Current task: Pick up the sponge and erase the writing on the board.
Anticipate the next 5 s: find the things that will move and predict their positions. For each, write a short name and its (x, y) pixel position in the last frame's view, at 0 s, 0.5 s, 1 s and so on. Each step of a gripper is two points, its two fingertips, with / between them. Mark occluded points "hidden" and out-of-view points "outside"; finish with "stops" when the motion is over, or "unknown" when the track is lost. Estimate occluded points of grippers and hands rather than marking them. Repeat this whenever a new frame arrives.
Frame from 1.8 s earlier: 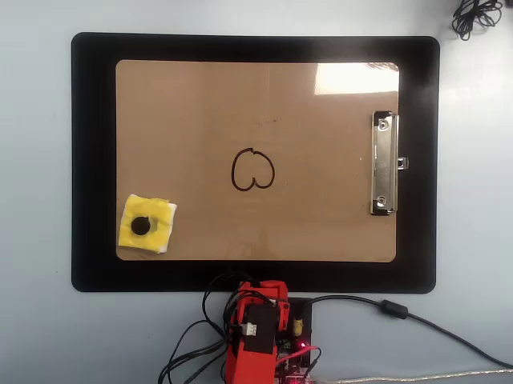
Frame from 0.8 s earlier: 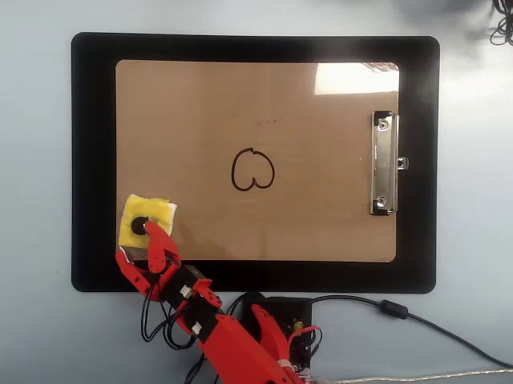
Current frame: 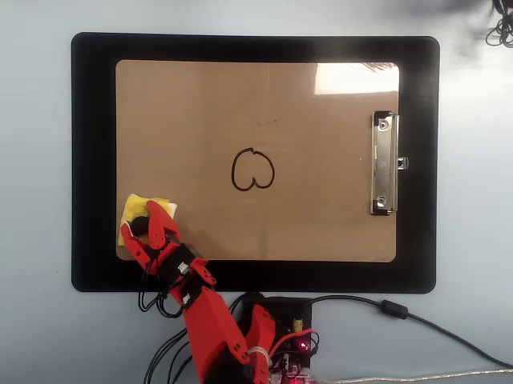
yellow sponge with black knob: (147, 224) (144, 219) (211, 205) (259, 203) (263, 210) (267, 218) (266, 218) (265, 219) (265, 219) (263, 204) (262, 189)
red robot gripper: (126, 224)/(149, 202) (124, 212)/(138, 199) (199, 186)/(213, 183) (254, 179)/(269, 180) (259, 187)/(273, 189) (264, 196)/(277, 198) (263, 197)/(276, 198) (262, 197)/(275, 199) (261, 198)/(274, 200) (260, 183)/(273, 185) (259, 169)/(271, 171)

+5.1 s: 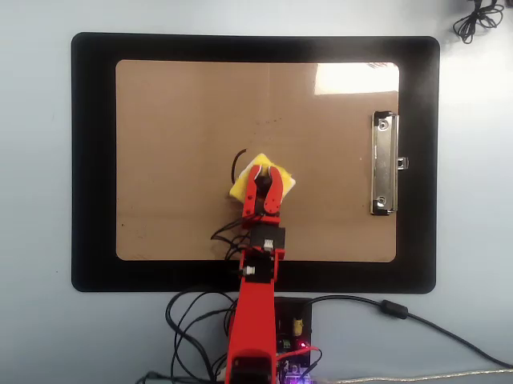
yellow sponge with black knob: (262, 186) (243, 183) (246, 213) (238, 175) (240, 192) (244, 222) (246, 220) (248, 210) (184, 215) (131, 217) (135, 217)
red robot gripper: (259, 166)/(271, 168) (234, 162)/(248, 162) (238, 193)/(251, 192) (231, 155)/(244, 154) (232, 172)/(245, 171) (236, 203)/(249, 202) (239, 201)/(252, 200) (242, 190)/(254, 189) (169, 199)/(181, 193) (109, 206)/(119, 194) (110, 218)/(137, 196)

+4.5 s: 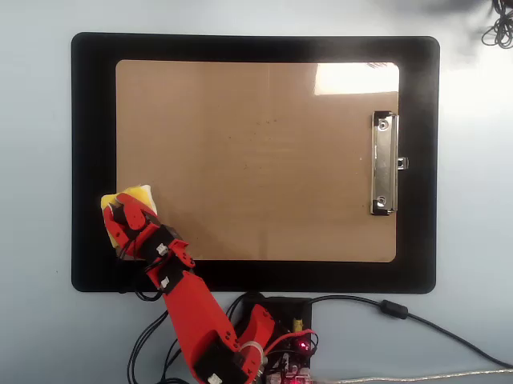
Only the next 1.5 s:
red robot gripper: (109, 206)/(119, 194) (110, 218)/(137, 196) (195, 245)/(216, 237) (253, 274)/(265, 275)

